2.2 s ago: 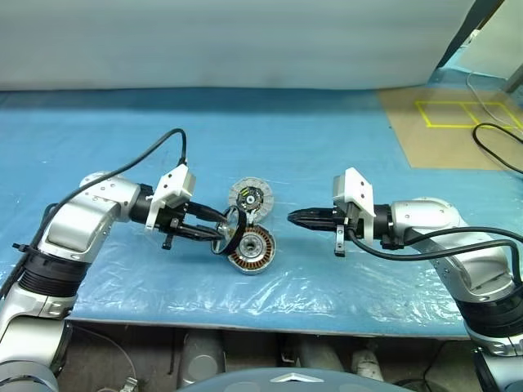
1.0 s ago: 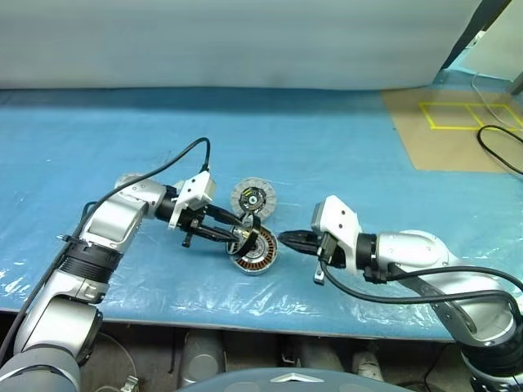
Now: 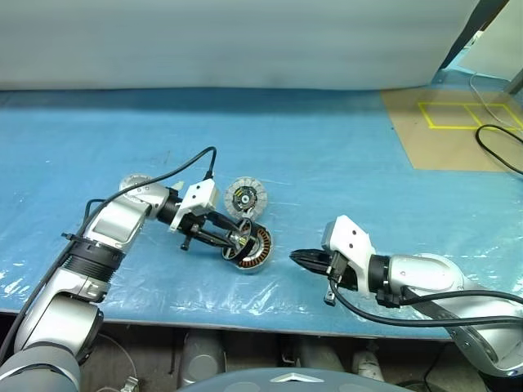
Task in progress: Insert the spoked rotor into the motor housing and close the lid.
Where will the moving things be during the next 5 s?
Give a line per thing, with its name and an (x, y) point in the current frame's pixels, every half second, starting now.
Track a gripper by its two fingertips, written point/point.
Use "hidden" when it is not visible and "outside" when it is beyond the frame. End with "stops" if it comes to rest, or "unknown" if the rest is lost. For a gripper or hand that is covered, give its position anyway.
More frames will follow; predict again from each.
spoked rotor: (240, 240) (243, 238) (253, 247) (252, 247) (251, 247) (249, 247) (248, 247) stops
round silver motor lid: (246, 198) (252, 200) (257, 201) (257, 201) (255, 201) (253, 202) (253, 202) (252, 202) stops
left gripper: (240, 230)/(235, 246) (243, 228)/(237, 243) (242, 216)/(237, 239) (235, 201)/(235, 226) (222, 224)/(229, 247) (217, 227)/(224, 252) (209, 229)/(216, 253) (211, 231)/(219, 254) (213, 222)/(221, 245) (214, 213)/(223, 235) (216, 200)/(225, 220)
right gripper: (291, 253)/(289, 256) (294, 252)/(293, 255) (295, 252)/(293, 256) (293, 247)/(292, 251) (277, 255)/(276, 259) (265, 220)/(265, 223) (273, 217)/(272, 220) (252, 237)/(251, 240) stops

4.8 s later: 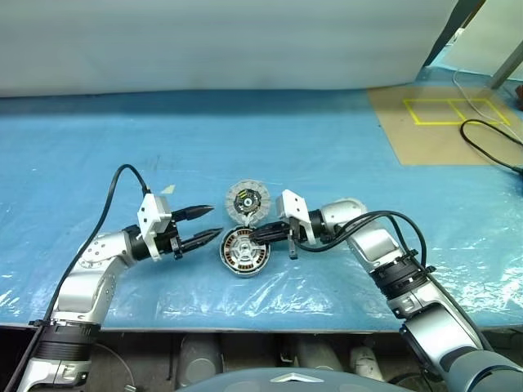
round silver motor lid: (248, 202) (250, 202) (254, 202) (257, 203) (260, 203) (262, 216) (260, 244) (258, 250) (255, 250) stops
left gripper: (215, 207)/(224, 229) (223, 199)/(231, 215) (235, 196)/(240, 207) (248, 194)/(249, 198) (265, 198)/(266, 203) (277, 208)/(279, 212) (277, 222)/(280, 226) (264, 217)/(266, 220) (228, 219)/(230, 222) (214, 225)/(216, 228) (212, 233)/(215, 236)
right gripper: (249, 234)/(248, 238) (261, 234)/(261, 237) (275, 236)/(274, 239) (288, 238)/(287, 241) (292, 241)/(291, 245) (294, 240)/(293, 243) (309, 245)/(308, 248) (300, 237)/(299, 244) (270, 216)/(272, 236) (248, 217)/(254, 257) (248, 223)/(253, 259)

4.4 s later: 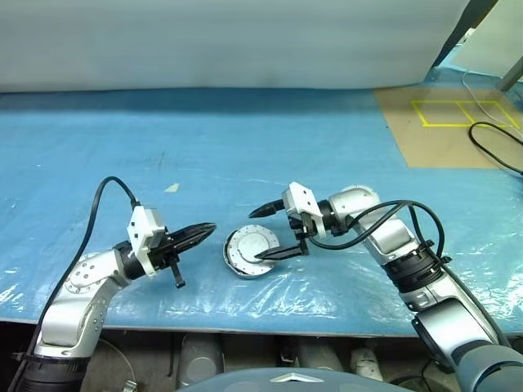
motor housing with copper coils: (248, 252) (247, 252) (246, 252) (245, 251) (243, 248) (244, 246) (243, 247) (239, 246) (237, 240) stops
round silver motor lid: (253, 249) (252, 248) (251, 248) (250, 247) (244, 244) (244, 243) (245, 242) (241, 241) (239, 235) stops
left gripper: (214, 224)/(217, 226) (213, 232)/(215, 234) (211, 239)/(214, 243) (212, 240)/(215, 243) (213, 238)/(216, 241) (213, 236)/(216, 240) (217, 235)/(219, 239) (218, 235)/(220, 238) stops
right gripper: (248, 216)/(254, 256) (248, 222)/(253, 258) (248, 227)/(252, 261) (247, 228)/(251, 261) (242, 226)/(245, 258) (242, 225)/(245, 257) (244, 224)/(245, 256) (241, 223)/(242, 254) (238, 217)/(239, 248) stops

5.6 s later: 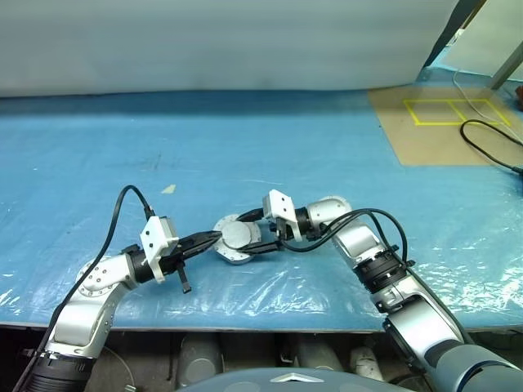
round silver motor lid: (237, 237) (238, 235) (240, 233) (239, 233) (239, 234) (240, 235) (242, 235) (244, 235) stops
left gripper: (220, 231)/(222, 234) (222, 229)/(224, 232) (226, 226)/(227, 229) (224, 229)/(227, 233) (223, 232)/(226, 235) (225, 231)/(227, 234) (226, 229)/(229, 233) (228, 228)/(230, 231) stops
right gripper: (235, 219)/(235, 250) (239, 218)/(238, 247) (243, 216)/(242, 243) (240, 216)/(238, 244) (239, 217)/(237, 245) (240, 217)/(238, 246) (242, 218)/(241, 247) (244, 218)/(244, 247) (244, 218)/(244, 247) (246, 218)/(244, 247) (259, 225)/(256, 246)

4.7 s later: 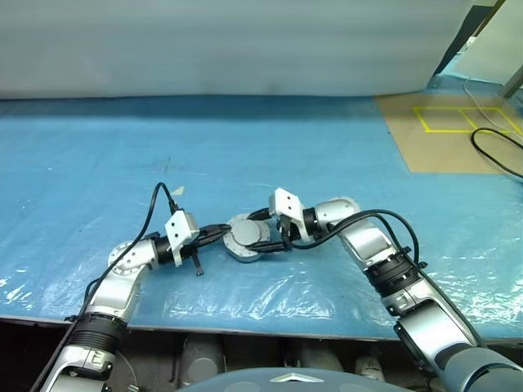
motor housing with copper coils: (246, 239) (248, 240) (249, 240) (249, 239) (244, 237) (239, 236) (242, 226) (245, 194) (239, 176) stops
round silver motor lid: (247, 235) (249, 236) (250, 236) (249, 236) (242, 235) (238, 235) (241, 225) (245, 191) (238, 173) stops
left gripper: (230, 225)/(232, 229) (231, 225)/(233, 229) (233, 225)/(235, 229) (231, 224)/(234, 228) (225, 223)/(227, 226) (215, 214)/(218, 217) (185, 184)/(187, 188) (194, 181)/(194, 189) (196, 170)/(203, 186) (231, 170)/(233, 186) (255, 170)/(252, 184)
right gripper: (247, 217)/(245, 247) (268, 229)/(264, 246) (282, 240)/(276, 246) (255, 237)/(258, 243) (256, 228)/(257, 236) (252, 227)/(254, 233) (255, 215)/(256, 224) (261, 179)/(262, 190) (257, 162)/(258, 176) stops

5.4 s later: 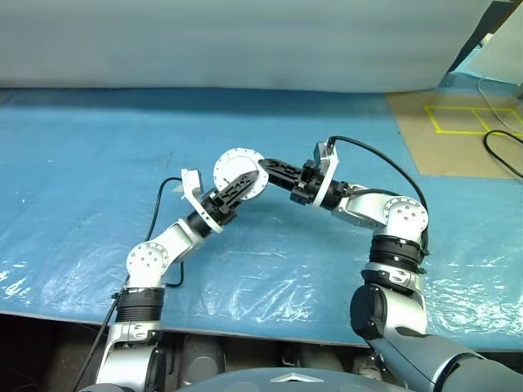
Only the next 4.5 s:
motor housing with copper coils: (241, 176) (235, 171) (155, 152) (147, 179) (150, 180) (142, 185) hidden (145, 182) stops
round silver motor lid: (241, 174) (234, 167) (154, 149) (146, 176) (148, 177) (140, 180) hidden (143, 177) stops
left gripper: (259, 171)/(254, 185) (252, 163)/(248, 178) (172, 140)/(172, 157) (163, 171)/(162, 185) (159, 163)/(159, 184) (97, 179)/(99, 194) (186, 160)/(198, 173) (239, 195)/(253, 218) (237, 191)/(251, 213) (235, 189)/(249, 208)
right gripper: (258, 161)/(259, 175) (258, 156)/(261, 170) (257, 163)/(259, 175) (251, 170)/(255, 180) (253, 176)/(257, 186) (250, 180)/(255, 189) (286, 179)/(279, 185) (289, 191)/(278, 203) (290, 181)/(279, 192) (291, 181)/(279, 192)

